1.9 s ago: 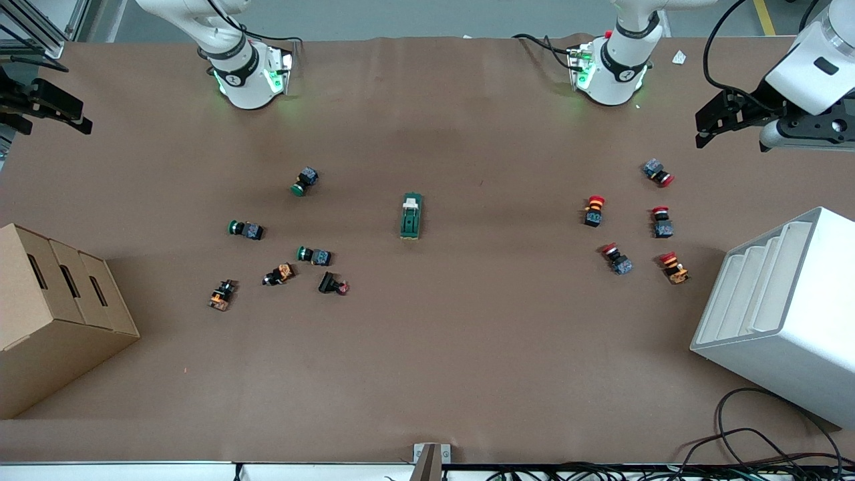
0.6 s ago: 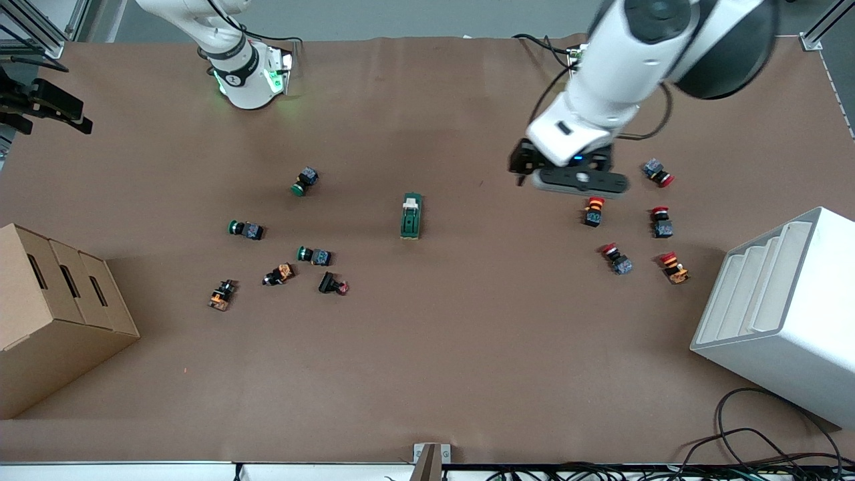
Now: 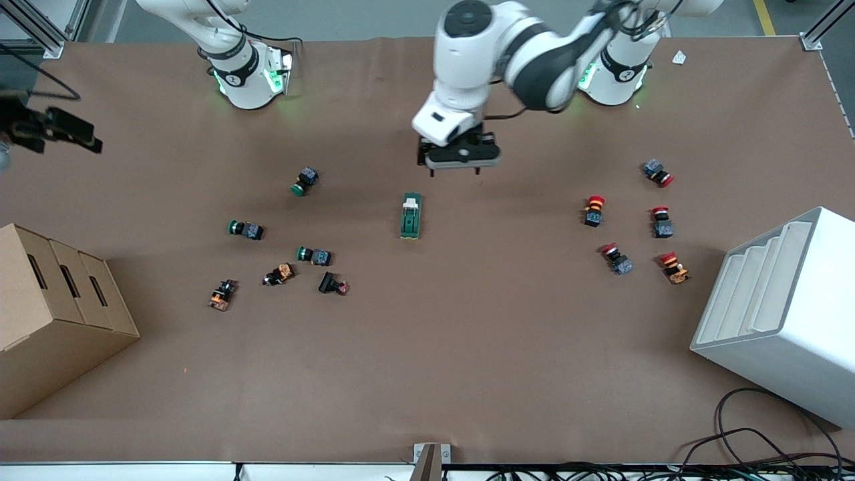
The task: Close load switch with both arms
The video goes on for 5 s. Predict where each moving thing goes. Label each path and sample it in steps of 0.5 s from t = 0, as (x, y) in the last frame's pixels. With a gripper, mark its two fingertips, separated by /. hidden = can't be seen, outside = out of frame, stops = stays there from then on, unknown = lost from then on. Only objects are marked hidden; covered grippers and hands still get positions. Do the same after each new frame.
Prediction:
robot's left gripper: (433, 174)/(474, 172) (401, 182)/(437, 179) (398, 189)/(431, 187) (396, 196)/(429, 195) (399, 204)/(432, 205) stops
robot's right gripper: (46, 148)/(100, 148) (91, 208)/(137, 209) (180, 214)/(221, 227) (264, 217)/(299, 237) (315, 219)/(345, 240) (353, 218)/(381, 236) (383, 219)/(409, 236) (388, 218)/(414, 235) (391, 216)/(416, 233) (401, 207)/(427, 223) (406, 200)/(432, 215)

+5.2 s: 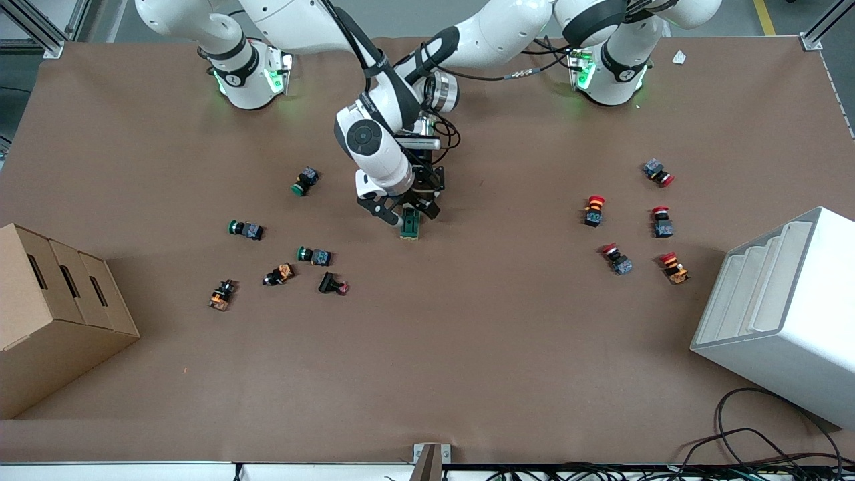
robot's left gripper: (399, 206)/(431, 207) (399, 206)/(432, 208) (399, 208)/(432, 209) (399, 208)/(432, 209) (399, 207)/(432, 209) (399, 208)/(432, 209) (399, 208)/(432, 209) (396, 208)/(428, 210) (382, 203)/(415, 201) (376, 204)/(411, 198) (380, 211)/(417, 201)
robot's right gripper: (406, 200)/(432, 216) (408, 202)/(434, 218) (412, 213)/(436, 231) (412, 224)/(436, 243) (410, 226)/(434, 244) (410, 233)/(434, 252) (376, 250)/(402, 268) (245, 256)/(278, 267) (127, 232)/(171, 235) (41, 212)/(94, 214) (40, 214)/(94, 216)

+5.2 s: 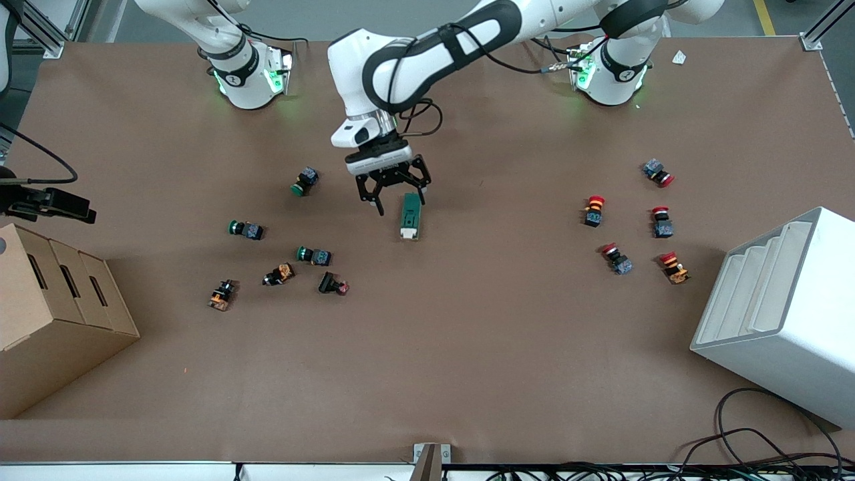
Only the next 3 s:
robot's left gripper: (383, 215)/(421, 204) (421, 243)/(463, 231) (491, 243)/(542, 234) (607, 230)/(664, 227) (688, 179)/(744, 179) (696, 148)/(753, 151) (696, 150)/(752, 155)
robot's right gripper: (38, 216)/(92, 218) (45, 211)/(97, 215) (42, 195)/(95, 200) (39, 175)/(92, 179) (40, 171)/(94, 175) (24, 146)/(80, 150) (36, 135)/(91, 138)

